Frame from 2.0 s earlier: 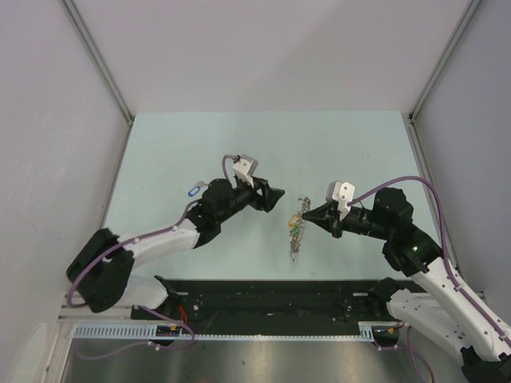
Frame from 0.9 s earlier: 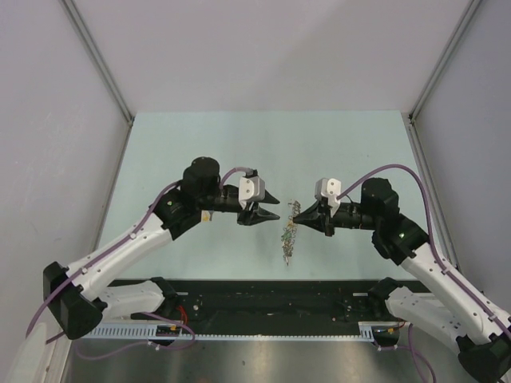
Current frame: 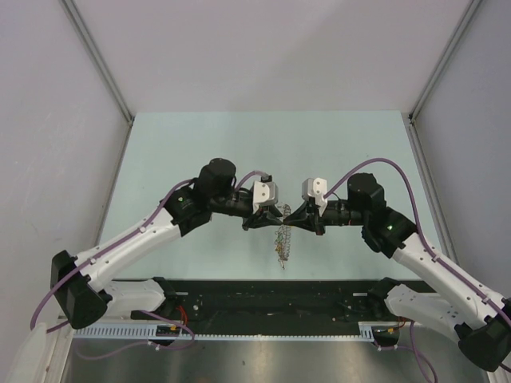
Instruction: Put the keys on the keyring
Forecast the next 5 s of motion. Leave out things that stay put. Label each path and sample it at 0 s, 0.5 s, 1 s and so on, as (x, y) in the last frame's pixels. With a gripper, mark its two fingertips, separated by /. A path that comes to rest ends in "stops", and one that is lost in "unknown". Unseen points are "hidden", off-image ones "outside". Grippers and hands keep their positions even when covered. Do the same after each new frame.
metal disc with keyrings: (283, 234) (281, 233) (277, 228) (265, 218) (245, 206) (241, 204) (236, 206) stops
key with yellow tag: (285, 224) (283, 225) (289, 222) (296, 219) (296, 219) (296, 220) (295, 221) (284, 221) (275, 224) stops
robot's left gripper: (283, 218)/(283, 223) (280, 222)/(280, 224) (279, 222)/(279, 222) (257, 205)/(257, 205) (238, 195)/(238, 195) (232, 191)/(232, 191) stops
robot's right gripper: (283, 221)/(283, 221) (280, 222)/(280, 222) (279, 222)/(280, 218) (297, 191)/(304, 183) (302, 202)/(310, 200) (296, 211)/(301, 211) (298, 213)/(301, 214) (297, 213)/(297, 213) (275, 226)/(275, 226) (283, 223)/(283, 223) (273, 219)/(274, 217)

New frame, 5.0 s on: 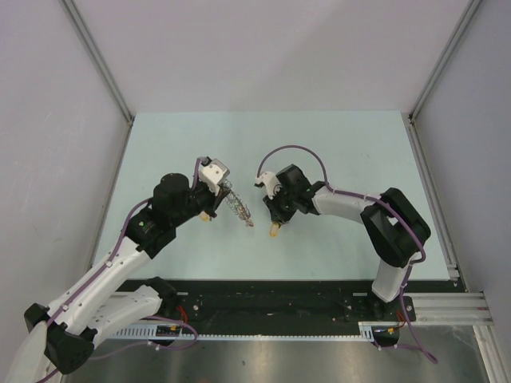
metal disc with keyrings: (236, 203) (235, 203) (235, 203) (234, 203) (234, 203) (234, 204) (233, 204) (234, 204) (241, 208) (259, 213) (269, 218)
key with yellow tag: (275, 227) (275, 227) (275, 228) (275, 228) (275, 228) (274, 228) (274, 228) (272, 227) (275, 217) (288, 200) (289, 209)
robot's left gripper: (229, 189)/(229, 189) (227, 189)/(227, 189) (227, 189)/(227, 189) (227, 190)/(227, 190) (227, 190)/(227, 190) (227, 190)/(227, 190) (227, 190)/(227, 190) (227, 190)/(227, 190) (232, 193)/(232, 193) (257, 202)/(257, 202) (268, 207)/(268, 207)
robot's right gripper: (273, 219)/(274, 217) (277, 218)/(282, 214) (275, 221)/(279, 218) (273, 218)/(276, 216) (275, 221)/(277, 220) (274, 221)/(277, 220) (275, 221)/(276, 220) (273, 220)/(273, 220) (274, 212)/(274, 212) (290, 194)/(290, 194) (290, 206)/(290, 206)

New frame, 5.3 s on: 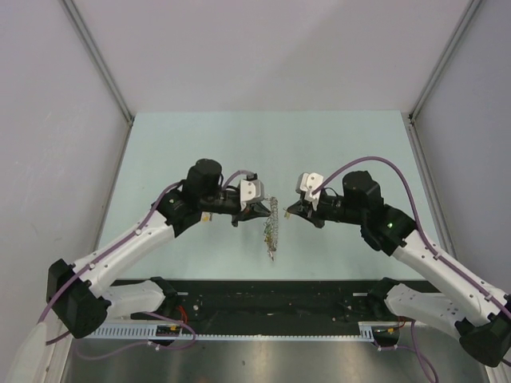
metal disc with keyrings: (271, 227) (269, 228) (271, 232) (272, 236) (269, 237) (268, 238) (268, 238) (268, 238) (270, 239) (268, 236) (253, 225)
key with yellow tag: (287, 213) (282, 222) (281, 225) (280, 227) (278, 229) (278, 230) (278, 230) (278, 231) (277, 232) (278, 231) (288, 229)
robot's left gripper: (270, 214)/(270, 214) (270, 219)/(270, 219) (270, 222)/(270, 222) (269, 227)/(269, 227) (269, 228)/(269, 228) (269, 228)/(269, 228) (269, 229)/(269, 229) (269, 229)/(269, 229) (270, 229)/(270, 229) (270, 229)/(270, 229) (250, 213)/(250, 213)
robot's right gripper: (288, 209)/(288, 209) (282, 217)/(282, 217) (282, 222)/(282, 222) (280, 226)/(280, 226) (280, 227)/(280, 227) (279, 227)/(279, 227) (278, 228)/(278, 228) (278, 228)/(278, 228) (277, 227)/(277, 227) (277, 228)/(277, 228) (292, 225)/(292, 225)

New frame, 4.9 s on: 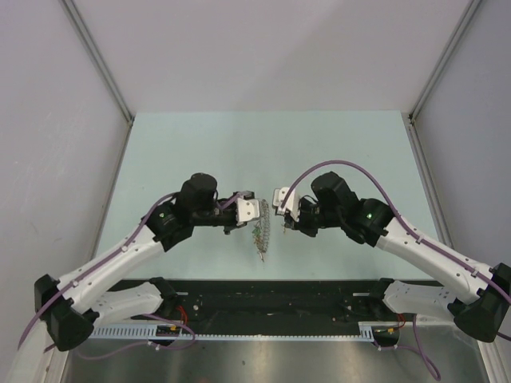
metal disc with keyrings: (262, 228) (233, 221) (218, 220) (220, 219) (221, 219) (221, 220) (223, 221) (223, 221) (223, 221) (223, 221) (227, 224)
key with yellow tag: (284, 228) (296, 231) (296, 235) (289, 235) (286, 235) (286, 234) (286, 235) (286, 235) (286, 235) (285, 235) (282, 232)
robot's left gripper: (259, 218)/(259, 218) (222, 215)/(222, 215) (213, 209)/(213, 209) (214, 209)/(214, 209) (215, 209)/(215, 209) (215, 209)/(215, 209) (216, 210)/(216, 210) (217, 210)/(217, 210) (217, 210)/(217, 210) (217, 210)/(217, 210) (222, 213)/(222, 213)
robot's right gripper: (285, 225)/(285, 225) (299, 232)/(299, 232) (287, 237)/(287, 237) (278, 234)/(279, 228) (281, 232)/(283, 226) (278, 227)/(281, 223) (279, 231)/(282, 228) (278, 232)/(280, 230) (278, 232)/(280, 230) (279, 231)/(280, 231) (280, 225)/(280, 225)

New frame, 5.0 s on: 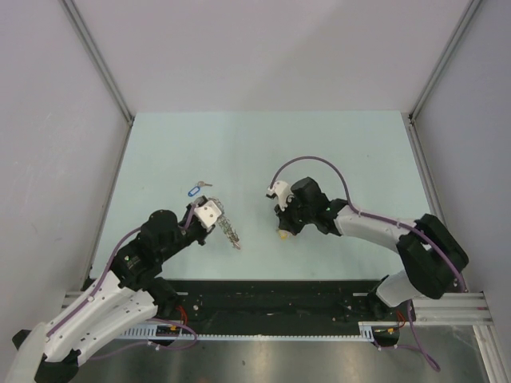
metal disc with keyrings: (225, 223) (249, 232) (262, 233) stops
key with yellow tag: (282, 233) (281, 220) (277, 224) (274, 227) (271, 229) stops
robot's left gripper: (221, 213)/(221, 213) (247, 225)/(247, 225) (262, 222)/(262, 222) (260, 227)/(260, 227) stops
robot's right gripper: (280, 226)/(280, 226) (280, 211)/(280, 211) (277, 220)/(277, 220) (274, 223)/(274, 223) (269, 224)/(269, 224) stops

